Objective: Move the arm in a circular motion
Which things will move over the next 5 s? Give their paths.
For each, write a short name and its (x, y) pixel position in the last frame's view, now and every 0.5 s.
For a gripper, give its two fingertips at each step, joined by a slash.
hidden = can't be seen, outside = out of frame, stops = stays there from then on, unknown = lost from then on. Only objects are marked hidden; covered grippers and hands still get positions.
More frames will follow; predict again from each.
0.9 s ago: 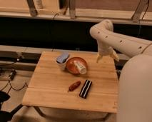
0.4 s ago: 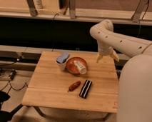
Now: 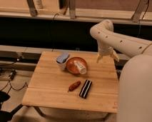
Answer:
robot's right gripper: (99, 64)/(117, 62) (99, 64)/(117, 62) (99, 64)/(117, 62) (99, 63)/(116, 61) (84, 55)/(99, 49) (65, 62)/(80, 52) (73, 70)/(89, 61) (90, 63)/(107, 56) (72, 57)/(87, 49) (56, 64)/(70, 53) (77, 79)/(93, 70)

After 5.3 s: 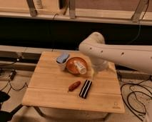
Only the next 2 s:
robot's right gripper: (94, 80)/(112, 74) (101, 65)/(119, 61) (68, 54)/(82, 46) (54, 59)/(67, 48) (72, 70)/(88, 60)

